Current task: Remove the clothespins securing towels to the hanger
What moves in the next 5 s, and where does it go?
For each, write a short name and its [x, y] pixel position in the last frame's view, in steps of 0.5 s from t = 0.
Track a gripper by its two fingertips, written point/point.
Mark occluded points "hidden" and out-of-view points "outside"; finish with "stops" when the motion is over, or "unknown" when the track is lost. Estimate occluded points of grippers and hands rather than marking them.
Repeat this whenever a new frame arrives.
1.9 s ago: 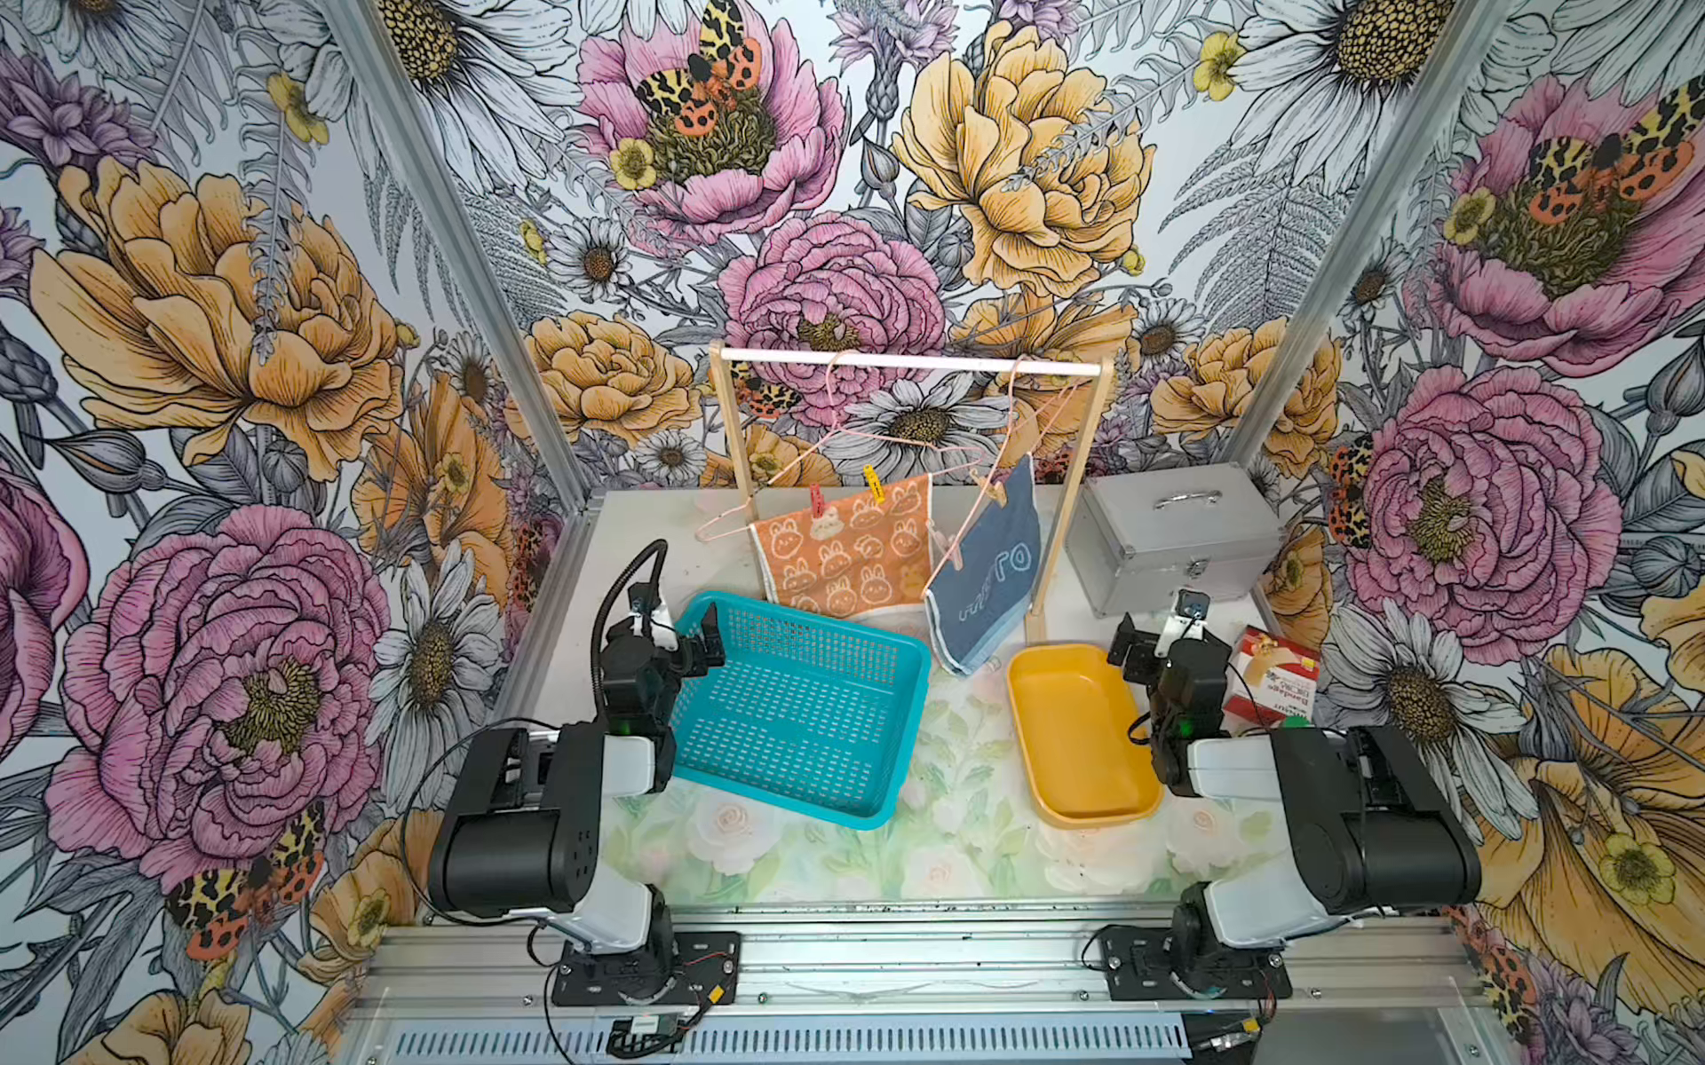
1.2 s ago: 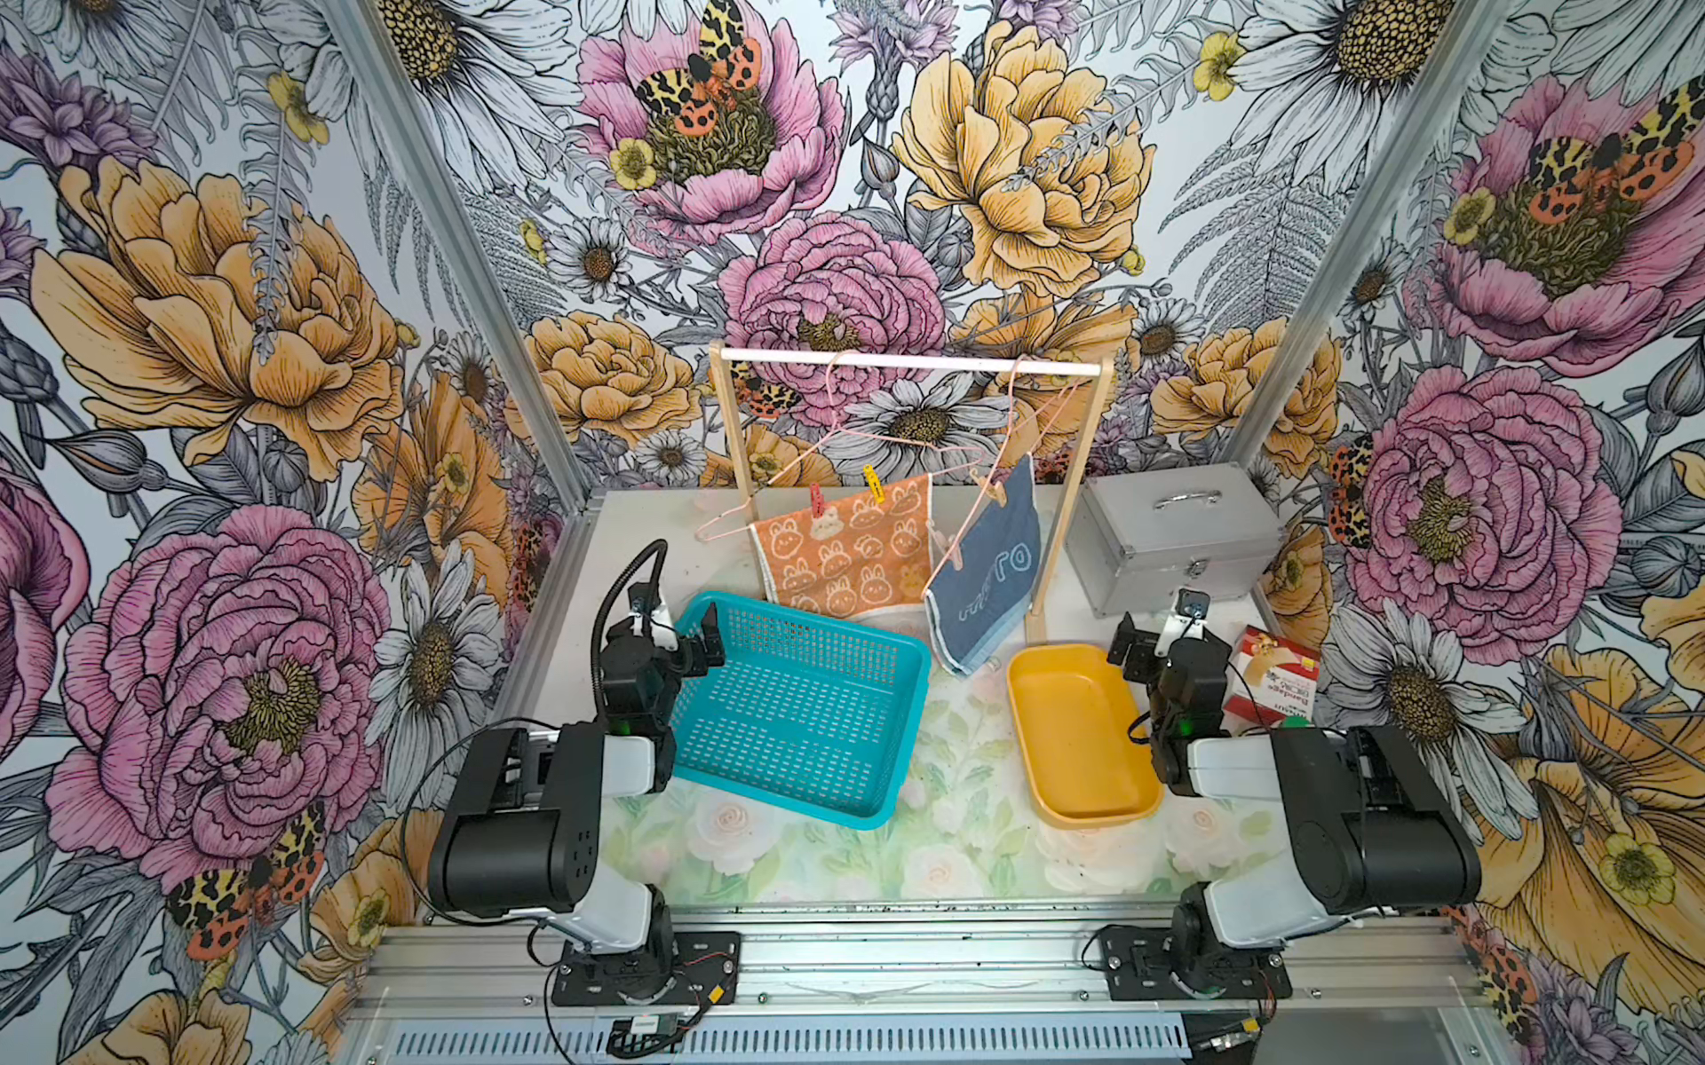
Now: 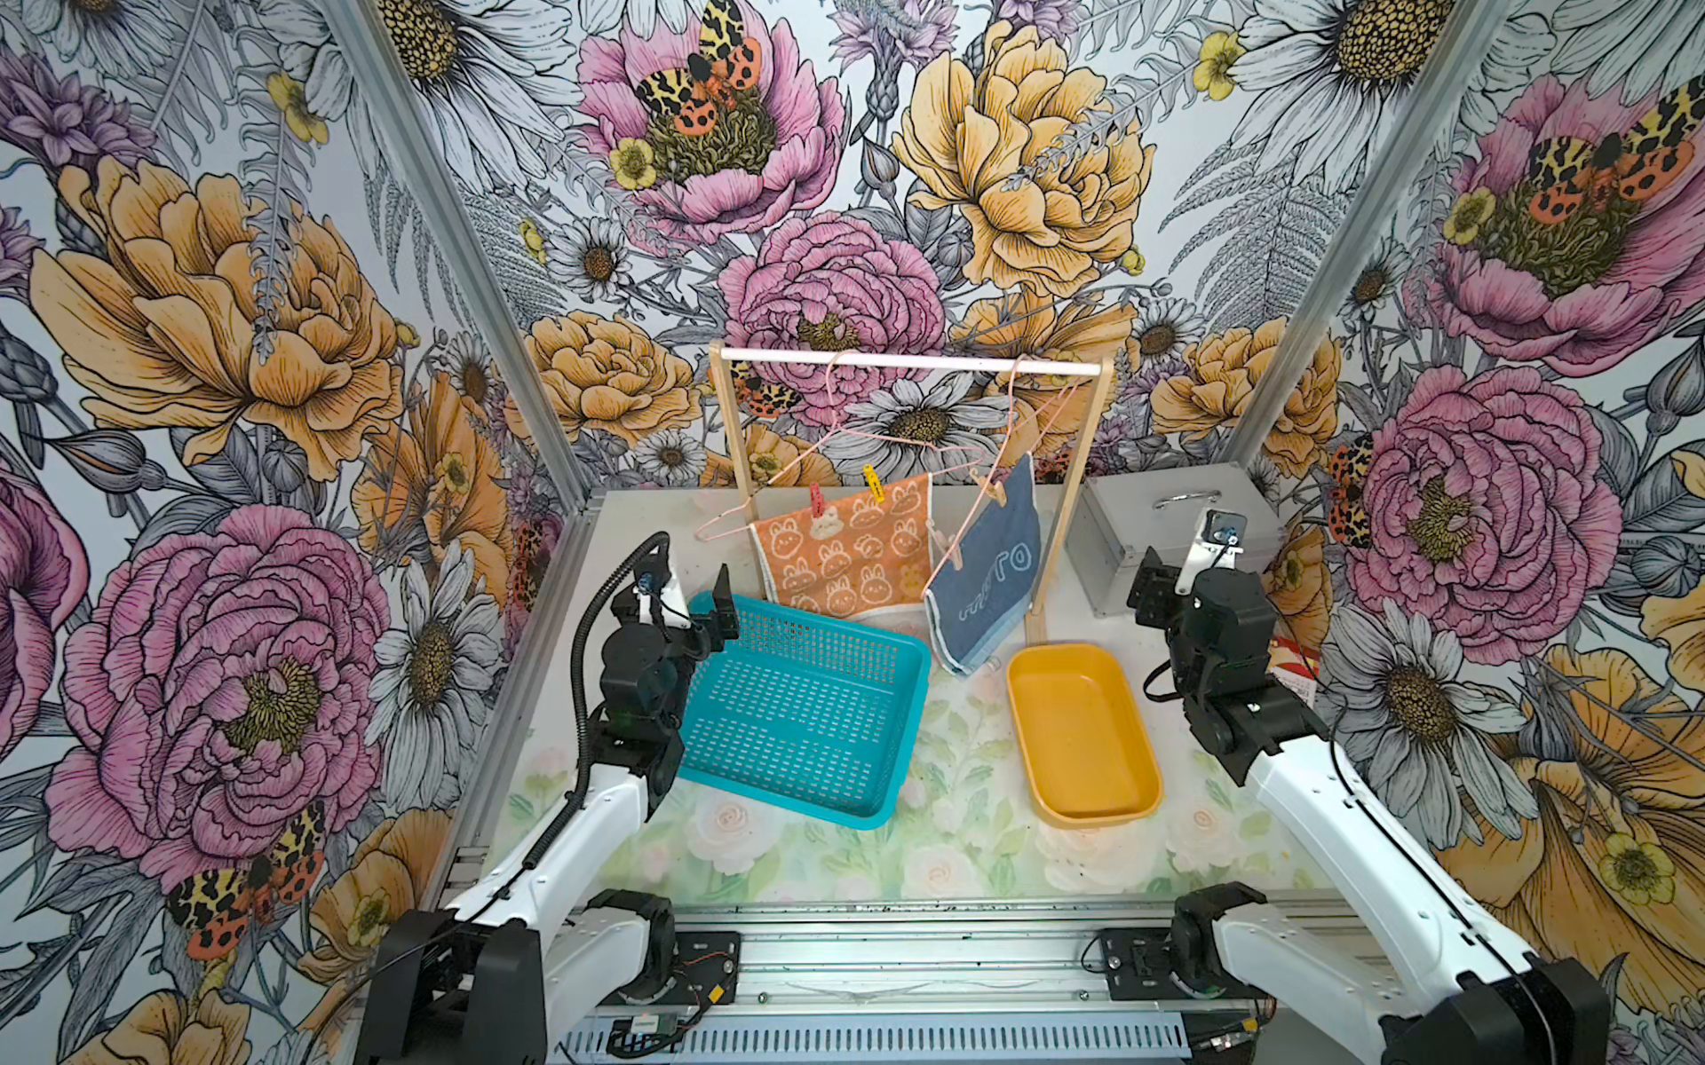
pink wire hanger: [988, 487] [988, 487] [988, 487] [988, 487] [988, 487] [989, 490] [997, 500] [1011, 498] [1031, 501] [1052, 535] [1043, 575]
blue bear towel: [986, 575] [986, 575] [986, 575] [986, 575] [984, 575] [983, 576] [984, 578] [990, 578] [1012, 596] [1039, 650] [1062, 702]
light orange clothespin: [994, 490] [994, 490] [994, 490] hidden hidden hidden hidden [991, 490] [1004, 498] [1037, 545] [1033, 600]
pale pink clothespin: [951, 554] [951, 554] [951, 554] [951, 554] [951, 554] [956, 555] [980, 562] [1006, 562] [1039, 572] [1085, 620] [1110, 673]
robot's left gripper: [656, 571]/[725, 570] [742, 569]/[801, 585] [773, 576]/[825, 598] [777, 574]/[828, 596] [777, 575]/[828, 597] [778, 576]/[828, 598] [778, 576]/[828, 598] [779, 576]/[829, 599] [783, 556]/[833, 581] [811, 502]/[858, 539] [854, 498]/[889, 549]
robot's right gripper: [1150, 552]/[1211, 563] [1079, 514]/[1137, 515] [993, 481]/[1040, 481] [977, 459]/[1016, 462] [983, 448]/[1013, 452] [990, 446]/[1001, 447] [992, 446]/[995, 447] [994, 440]/[997, 440] [1007, 447]/[1009, 446] [1026, 494]/[1028, 493] [1032, 546]/[1034, 544]

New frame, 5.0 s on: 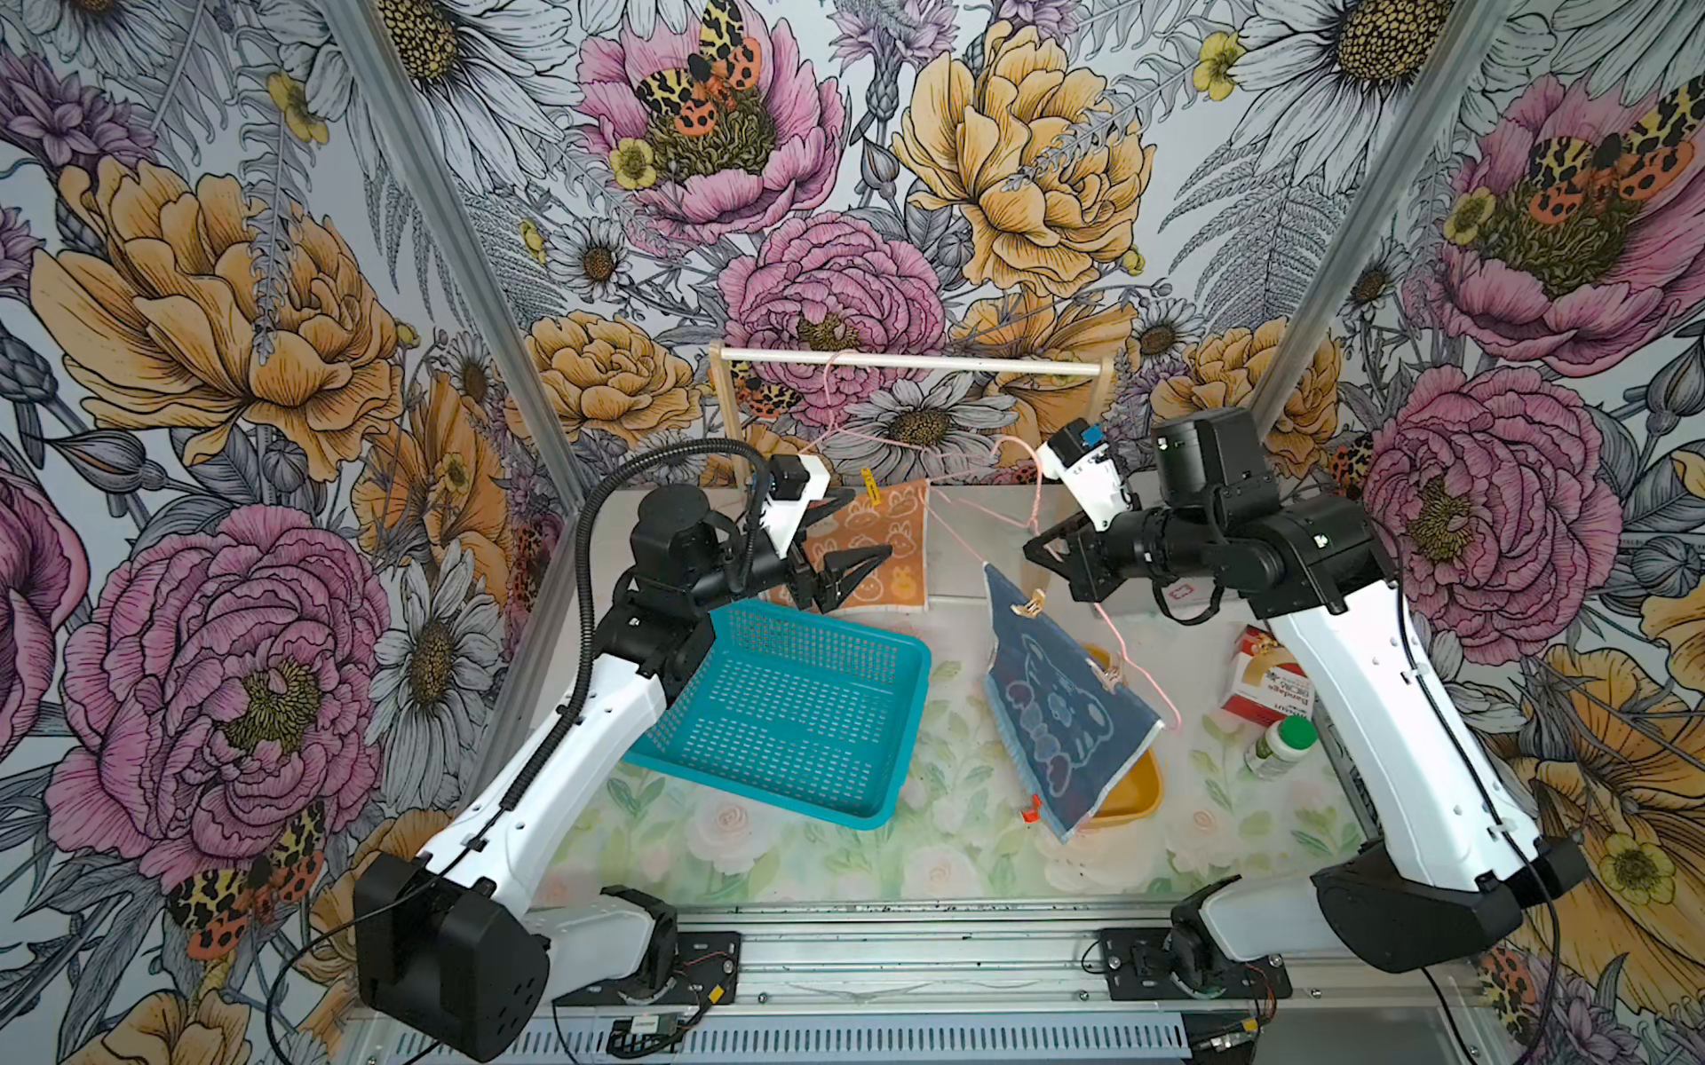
pink wire hanger: [1042, 578] [991, 583] [972, 578] [974, 576] [975, 575] [980, 567] [964, 547] [934, 538] [905, 528] [891, 514] [896, 514]
blue bear towel: [1063, 706] [1023, 711] [1007, 700] [1011, 700] [1012, 700] [1028, 703] [1029, 684] [990, 652] [951, 620] [934, 609] [951, 615]
light orange clothespin: [1031, 604] [983, 620] [956, 618] [962, 616] [964, 615] [975, 615] [969, 611] [948, 584] [926, 557] stops
pale pink clothespin: [1111, 676] [1076, 671] [1055, 660] [1061, 658] [1063, 658] [1079, 644] hidden hidden hidden hidden hidden
robot's left gripper: [856, 497]/[890, 550] [878, 513]/[895, 577] [895, 524]/[902, 573] [901, 529]/[905, 562] [906, 517]/[910, 554] [909, 534]/[910, 548] [910, 540]/[910, 542] [887, 520]/[888, 522] [862, 519]/[862, 521] stops
robot's right gripper: [1028, 551]/[1030, 549] [975, 569]/[976, 567] [946, 566]/[947, 564] [951, 568]/[952, 565] [951, 568]/[952, 565] [957, 558]/[958, 556] [963, 534]/[965, 531] [961, 524]/[979, 498] [957, 533]/[974, 506] [947, 570]/[959, 547] [939, 564]/[949, 536]

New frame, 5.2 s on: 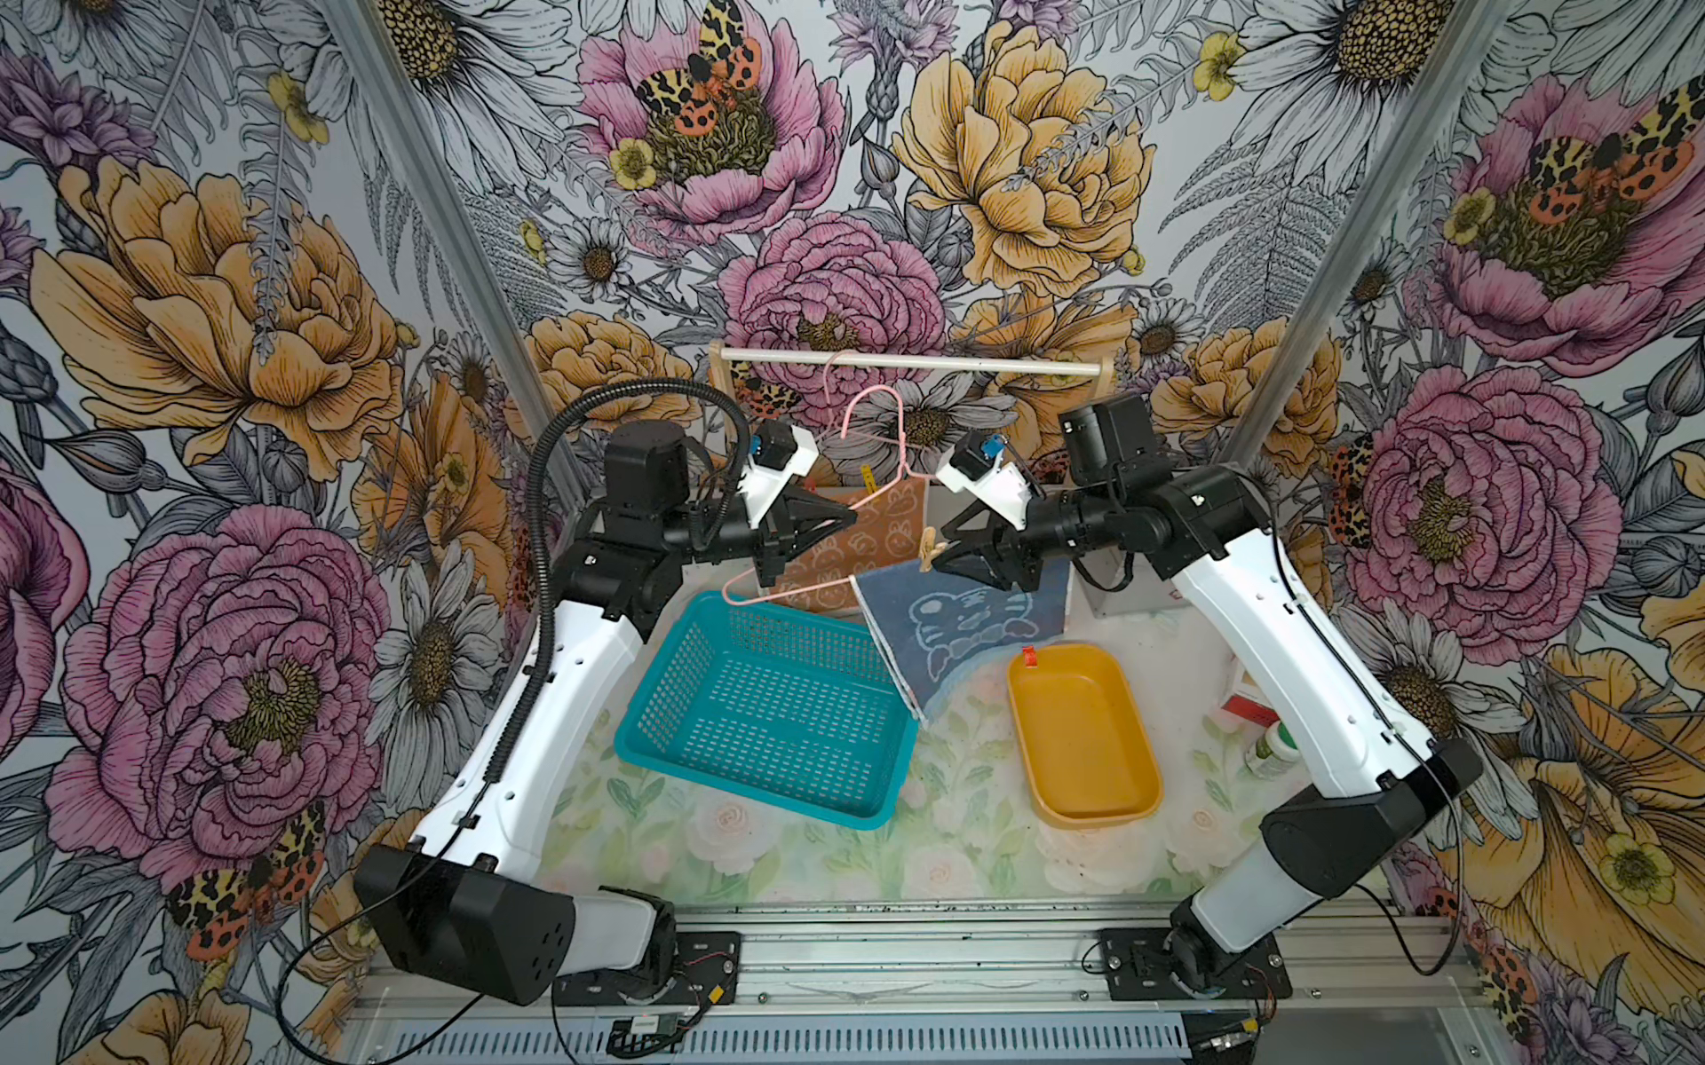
blue bear towel: [956, 618] [956, 615] [959, 618] [950, 607] [941, 600] [933, 606] stops
light orange clothespin: [930, 546] [930, 540] [930, 543] [919, 534] [911, 529] [909, 538] [907, 547] [905, 544] stops
robot's right gripper: [935, 564]/[944, 535] [925, 558]/[933, 528] [917, 561]/[923, 535] [904, 549]/[909, 530] [888, 531]/[895, 515] [865, 535]/[873, 520] [876, 534]/[886, 518] [909, 533]/[922, 508] [908, 539]/[920, 508] [895, 542]/[907, 514] [884, 558]/[892, 535]

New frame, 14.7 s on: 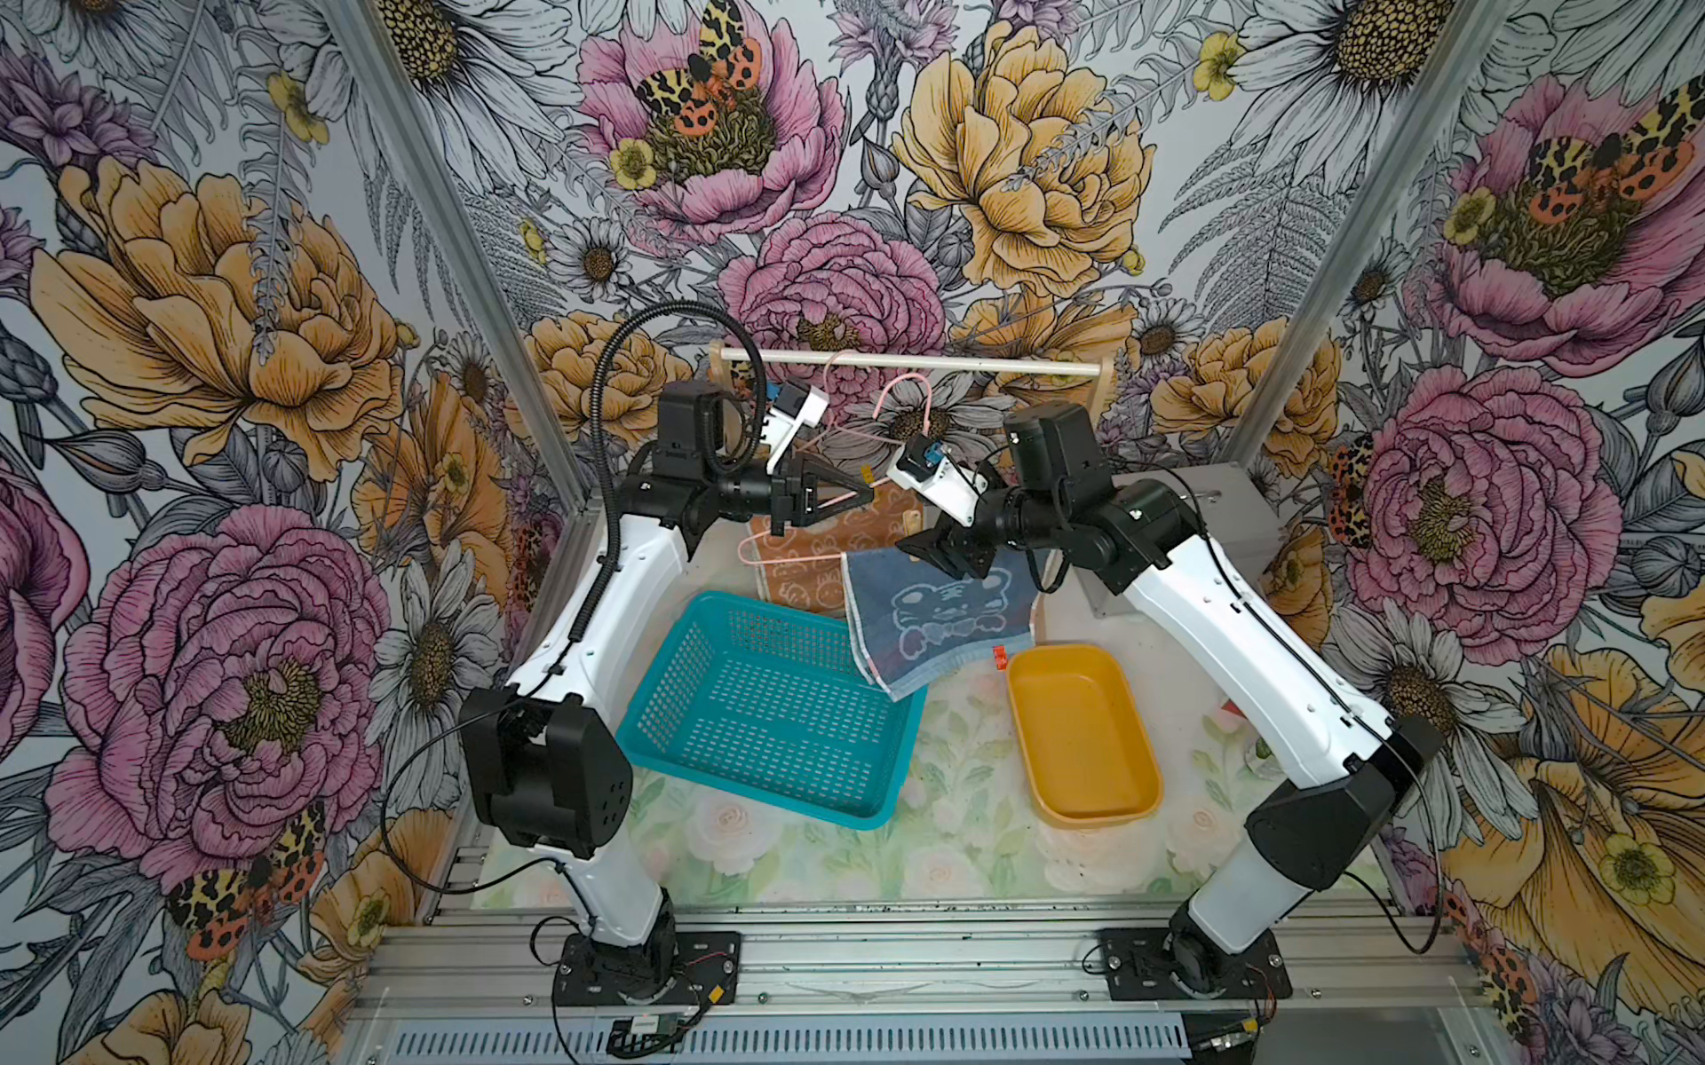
robot's right gripper: [901, 543]/[921, 499] [898, 538]/[919, 495] [889, 539]/[910, 497] [887, 534]/[905, 499] [890, 529]/[899, 510] [889, 527]/[898, 508] [882, 536]/[894, 507] [874, 547]/[882, 523] stops

